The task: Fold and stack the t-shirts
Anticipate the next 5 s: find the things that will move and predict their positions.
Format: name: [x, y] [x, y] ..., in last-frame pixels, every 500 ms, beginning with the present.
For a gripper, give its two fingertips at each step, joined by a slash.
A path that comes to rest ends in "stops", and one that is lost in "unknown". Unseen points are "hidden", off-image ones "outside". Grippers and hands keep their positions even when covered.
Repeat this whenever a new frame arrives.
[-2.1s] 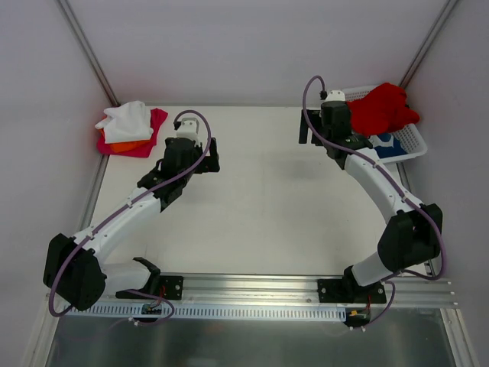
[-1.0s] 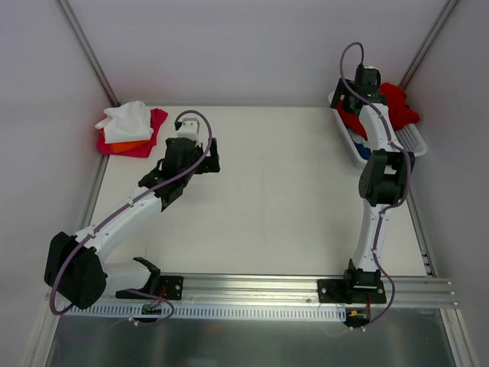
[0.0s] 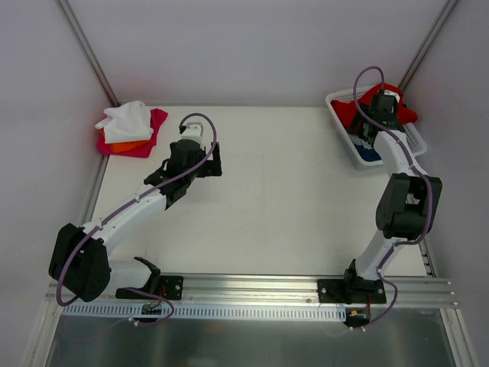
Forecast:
blue t-shirt with white print: [376, 145] [376, 145] [376, 145] [376, 145] [375, 145] [371, 141] [365, 137] [359, 145] [367, 138] [295, 131] [316, 171]
robot's right gripper: [355, 131]/[375, 138] [357, 145]/[371, 150] [358, 146]/[368, 150] [362, 150]/[369, 153] [363, 152]/[363, 152] [366, 132]/[366, 132] [358, 101]/[358, 101] [414, 78]/[414, 78] [396, 72]/[396, 72] [371, 94]/[371, 94] [324, 97]/[324, 97]

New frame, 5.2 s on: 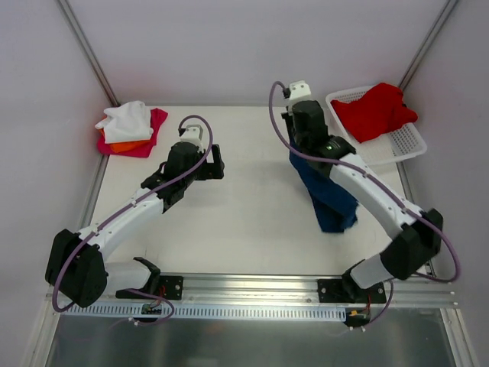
blue t-shirt with white print: [322, 183] [287, 162] [300, 176] [295, 173] [289, 172] stops
robot's left gripper: [197, 163]/[223, 164] [197, 163]/[223, 164] [197, 165]/[224, 165] [196, 164]/[223, 164] [197, 166]/[223, 166] [206, 165]/[232, 166] [208, 164]/[233, 164] [207, 165]/[233, 166] [234, 138]/[255, 140] [266, 152]/[282, 158] [277, 149]/[294, 157]
robot's right gripper: [297, 121]/[297, 121] [317, 117]/[317, 117] [318, 109]/[318, 109] [300, 105]/[302, 105] [291, 118]/[317, 115] [298, 152]/[320, 152] [305, 163]/[323, 164] [311, 154]/[330, 158] [312, 155]/[330, 160] stops

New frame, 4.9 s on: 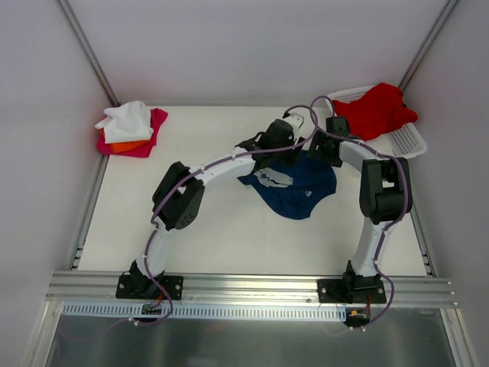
blue t-shirt with white print: [287, 174] [287, 174] [287, 174] [285, 173] [276, 168] [267, 168] [242, 167] [236, 168] [236, 168] [237, 167] [241, 167]
robot's left gripper: [278, 149]/[295, 157] [277, 154]/[285, 158] [276, 152]/[277, 152] [242, 134]/[243, 134] [198, 118]/[199, 118] [167, 133]/[168, 133] [133, 141]/[155, 132] [166, 140]/[191, 134] [172, 141]/[197, 137] [174, 144]/[199, 140] [175, 145]/[200, 142]
robot's right gripper: [311, 157]/[328, 163] [311, 157]/[328, 163] [310, 157]/[327, 163] [310, 158]/[327, 164] [310, 158]/[326, 163] [309, 158]/[325, 163] [308, 159]/[324, 164] [274, 162]/[292, 163] [265, 167]/[283, 167] [257, 160]/[276, 157] [256, 172]/[274, 170]

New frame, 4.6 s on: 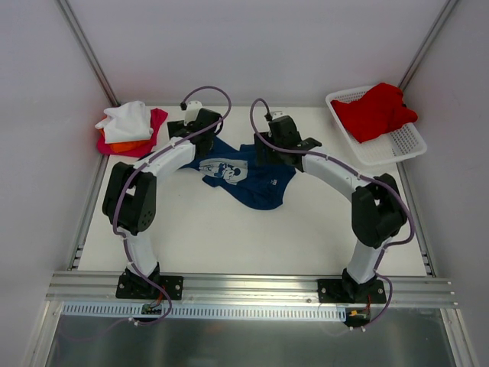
blue t-shirt with white print: [237, 167] [242, 167] [246, 166] [252, 165] [258, 164] [265, 163] [269, 163] [270, 162] [270, 162] [270, 162] [265, 161]
robot's left gripper: [174, 144]/[199, 140] [175, 146]/[200, 143] [174, 146]/[200, 142] [174, 146]/[200, 142] [180, 146]/[206, 143] [210, 136]/[234, 137] [216, 143]/[239, 145] [223, 142]/[246, 142] [230, 146]/[245, 147] [238, 145]/[243, 145] [237, 144]/[238, 144]
robot's right gripper: [257, 159]/[276, 157] [257, 173]/[275, 171] [266, 165]/[285, 167] [285, 154]/[303, 158] [295, 151]/[314, 156] [277, 159]/[296, 161] [290, 157]/[309, 159] [296, 151]/[316, 155] stops

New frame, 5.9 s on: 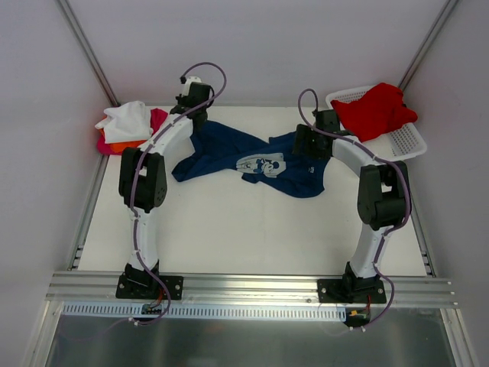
blue t-shirt with white print: [254, 159] [241, 156] [240, 157] [240, 157] [240, 157] [240, 157] [240, 157] [241, 159] stops
robot's left gripper: [182, 117]/[183, 117] [166, 121]/[167, 121] [149, 121]/[170, 121] [157, 130]/[180, 130] [167, 130]/[190, 131] [169, 125]/[193, 126] [174, 124]/[197, 125] stops
robot's right gripper: [292, 153]/[311, 157] [290, 154]/[309, 158] [288, 153]/[307, 157] [277, 166]/[296, 168] [257, 177]/[276, 177] [249, 175]/[268, 175] [243, 176]/[261, 178] [244, 180]/[261, 184] [241, 190]/[258, 190] [230, 187]/[247, 185] [226, 198]/[243, 195]

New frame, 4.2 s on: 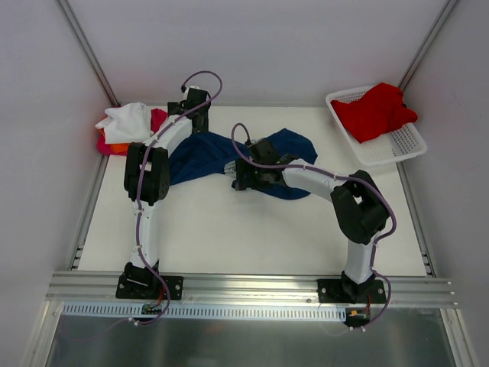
blue t-shirt with white print: [241, 162] [241, 162] [241, 162] [241, 162] [241, 162] [241, 162] [242, 164] [245, 176] [246, 184] stops
robot's left gripper: [173, 127]/[197, 128] [173, 128]/[197, 128] [173, 128]/[197, 129] [173, 129]/[196, 130] [173, 131]/[196, 132] [173, 132]/[196, 133] [172, 132]/[196, 133] [172, 132]/[196, 133] [177, 130]/[201, 132] [177, 143]/[200, 147] [177, 141]/[200, 146]
robot's right gripper: [237, 188]/[254, 187] [227, 192]/[244, 189] [229, 197]/[246, 194] [236, 191]/[248, 189] [236, 189]/[248, 188] [240, 186]/[244, 186] [250, 193]/[250, 193] [272, 211]/[272, 211] [283, 216]/[283, 216] [281, 216]/[281, 216] [279, 217]/[279, 217]

